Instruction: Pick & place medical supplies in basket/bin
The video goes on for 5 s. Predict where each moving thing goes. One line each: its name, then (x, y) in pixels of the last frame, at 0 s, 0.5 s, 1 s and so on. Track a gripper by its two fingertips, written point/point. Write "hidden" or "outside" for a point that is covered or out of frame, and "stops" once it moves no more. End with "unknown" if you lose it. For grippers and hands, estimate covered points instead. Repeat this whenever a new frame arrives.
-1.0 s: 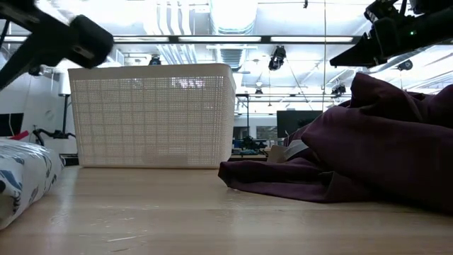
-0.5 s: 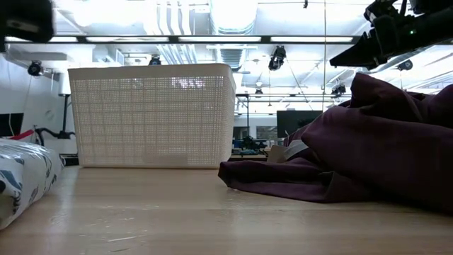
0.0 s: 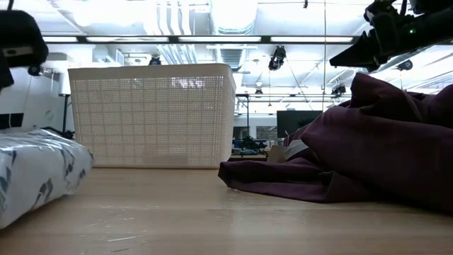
white plastic pack with blue print: (32, 174) (46, 141) (61, 108) (88, 68) (134, 17) (168, 12) (171, 52) hidden hidden hidden hidden
robot's left gripper: outside outside outside (17, 53)/(17, 53) outside (140, 2)/(140, 2) (152, 45)/(152, 45) (152, 90)/(152, 90) (141, 103)/(141, 103) (178, 72)/(180, 71) outside
robot's right gripper: (329, 63)/(329, 64) (329, 62)/(329, 62) (328, 52)/(329, 52) (328, 51)/(329, 52) (328, 51)/(329, 52) (328, 51)/(329, 52) (327, 55)/(328, 56) (325, 64)/(325, 65) (323, 69)/(323, 70) (322, 72)/(322, 72) (328, 43)/(327, 44)

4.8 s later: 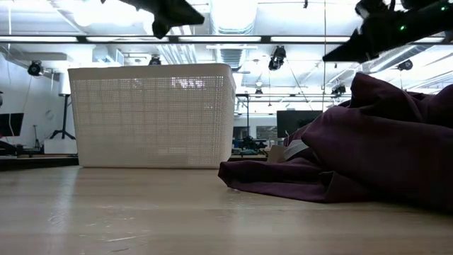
robot's left gripper: (195, 18)/(195, 17) (160, 12)/(160, 12) (120, 33)/(120, 33) (110, 45)/(110, 45) (111, 49)/(111, 49) (113, 60)/(113, 60) (116, 72)/(116, 71) (117, 83)/(117, 83) (117, 90)/(117, 90) stops
robot's right gripper: (322, 62)/(322, 62) (338, 39)/(338, 40) (341, 52)/(341, 53) (344, 60)/(343, 61) stops

